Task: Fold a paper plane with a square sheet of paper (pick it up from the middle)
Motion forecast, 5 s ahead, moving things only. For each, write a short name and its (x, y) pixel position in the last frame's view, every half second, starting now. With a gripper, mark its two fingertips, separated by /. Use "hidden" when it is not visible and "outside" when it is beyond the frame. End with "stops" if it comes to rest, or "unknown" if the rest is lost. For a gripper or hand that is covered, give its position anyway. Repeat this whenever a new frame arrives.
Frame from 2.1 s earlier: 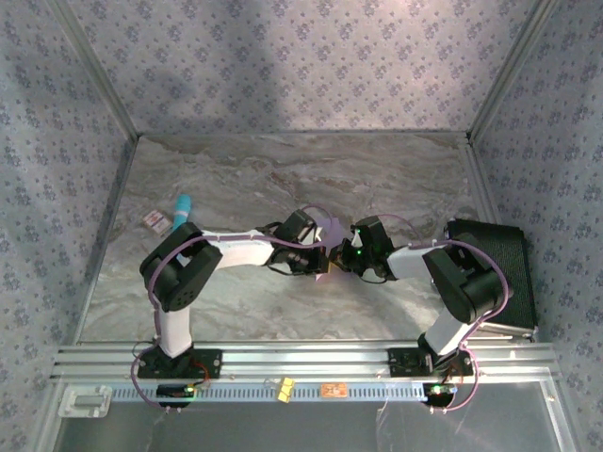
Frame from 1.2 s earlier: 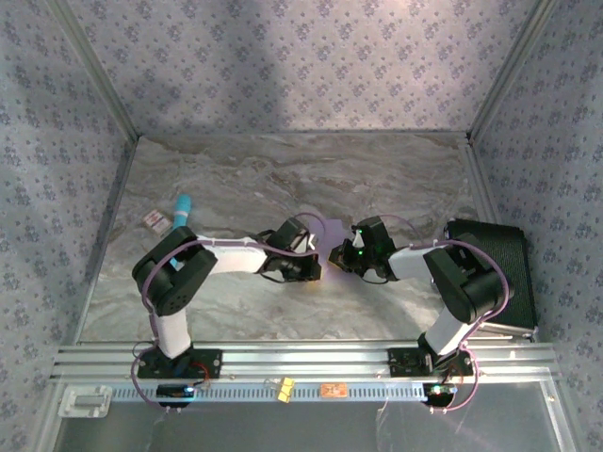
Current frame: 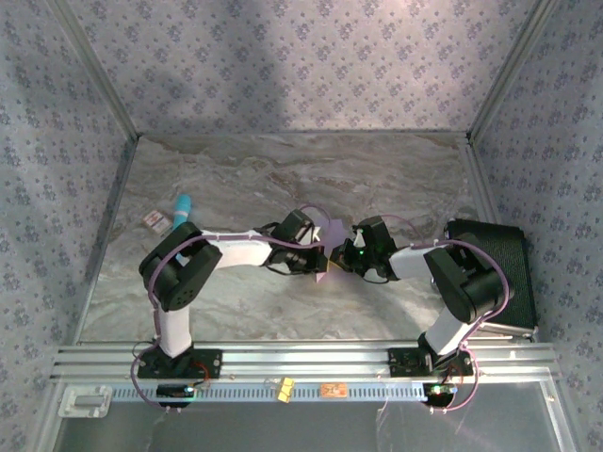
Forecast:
robot's left gripper: (326, 270)/(327, 270) (322, 279)/(322, 279) (315, 285)/(315, 285) (325, 276)/(325, 276) (320, 285)/(320, 285) (320, 275)/(320, 275) (330, 263)/(330, 263) (325, 273)/(325, 273) (324, 272)/(324, 272) (323, 272)/(323, 272) (319, 273)/(319, 273)
robot's right gripper: (330, 259)/(330, 259) (330, 260)/(330, 260) (331, 260)/(331, 260) (331, 260)/(331, 260) (331, 260)/(331, 260) (332, 260)/(332, 260) (333, 260)/(333, 260) (334, 260)/(334, 260) (332, 261)/(333, 261) (351, 238)/(351, 238) (333, 250)/(333, 250)

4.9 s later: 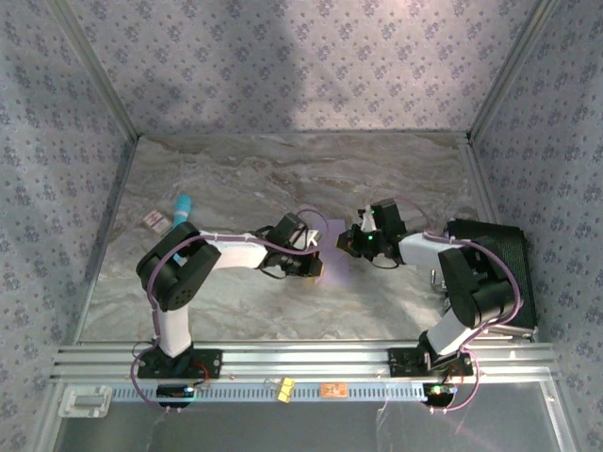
robot's left gripper: (320, 272)/(320, 273) (316, 273)/(316, 273) (327, 264)/(327, 264) (330, 268)/(330, 268) (329, 271)/(329, 271) (326, 277)/(327, 277) (323, 278)/(323, 277) (321, 249)/(322, 248) (320, 257)/(321, 257) (322, 263)/(323, 263) (323, 265)/(324, 265)
robot's right gripper: (336, 245)/(336, 245) (335, 254)/(336, 255) (335, 254)/(336, 254) (336, 254)/(336, 254) (336, 254)/(337, 254) (338, 254)/(338, 254) (337, 254)/(337, 254) (335, 240)/(342, 245) (338, 259)/(346, 264) (342, 264)/(352, 270) (342, 271)/(353, 277)

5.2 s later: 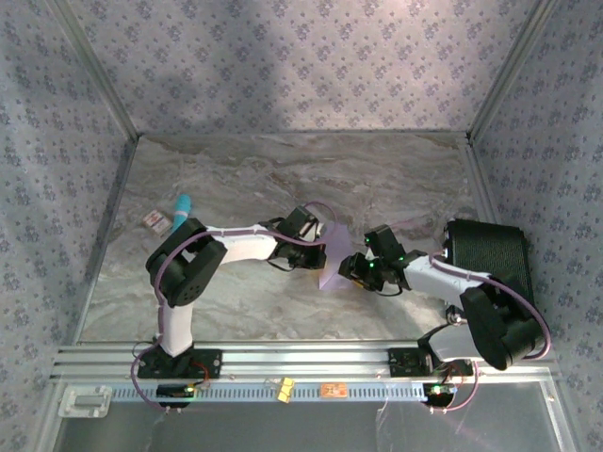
robot's left gripper: (323, 265)/(323, 265) (323, 265)/(323, 265) (323, 265)/(323, 265) (323, 265)/(323, 265) (320, 266)/(322, 266) (309, 247)/(315, 247) (257, 249)/(266, 246) (235, 246)/(246, 241) (226, 254)/(238, 247) (249, 252)/(261, 246) (280, 253)/(290, 248)
robot's right gripper: (341, 273)/(353, 280) (334, 259)/(346, 268) (337, 253)/(347, 262) (341, 252)/(346, 257) (344, 255)/(344, 255) (348, 250)/(348, 250) (367, 241)/(367, 241) (362, 248)/(362, 248) (321, 261)/(325, 259) (342, 250)/(348, 252) (349, 259)/(350, 259)

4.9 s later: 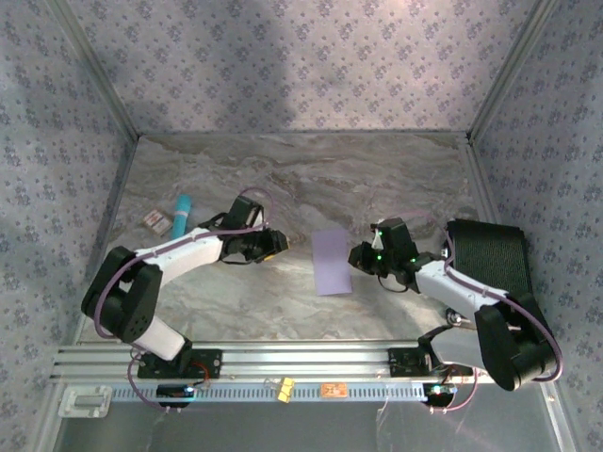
robot's left gripper: (276, 253)/(286, 248) (297, 253)/(306, 248) (299, 256)/(309, 251) (305, 260)/(313, 255) (310, 264)/(317, 260) (315, 265)/(321, 262) (314, 266)/(321, 262) (314, 266)/(322, 262) (315, 268)/(323, 264) (319, 268)/(325, 264) (315, 265)/(316, 265)

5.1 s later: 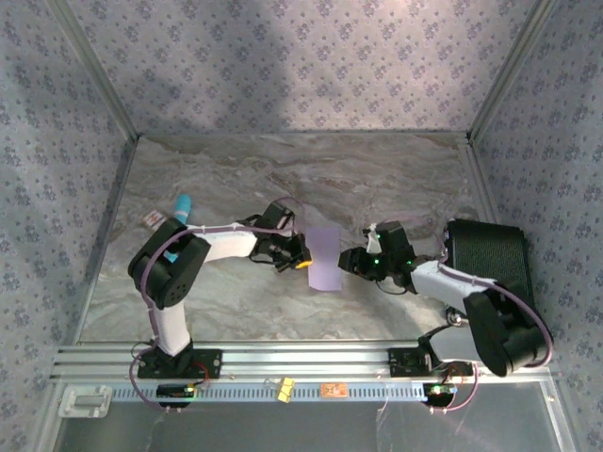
purple sheet of paper: (324, 258) (314, 257) (314, 256) (314, 256) (314, 256) (314, 256) (314, 255) (313, 253) (312, 253) (314, 255) (317, 258)
robot's left gripper: (310, 263)/(311, 263) (303, 260)/(303, 260) (301, 260)/(302, 260) (301, 260)/(302, 260) (301, 260)/(302, 260) (301, 259)/(302, 258) (300, 260)/(303, 258) (286, 248)/(297, 241) (301, 229)/(307, 225) (310, 249)/(315, 248) (312, 248)/(317, 246)
robot's right gripper: (338, 263)/(347, 266) (307, 276)/(320, 266) (299, 289)/(312, 272) (303, 284)/(310, 275) (305, 278)/(307, 276) (305, 281)/(310, 275) (307, 278)/(307, 278) (310, 275)/(310, 275) (310, 280)/(310, 280) (311, 277)/(311, 277) (318, 273)/(318, 273)

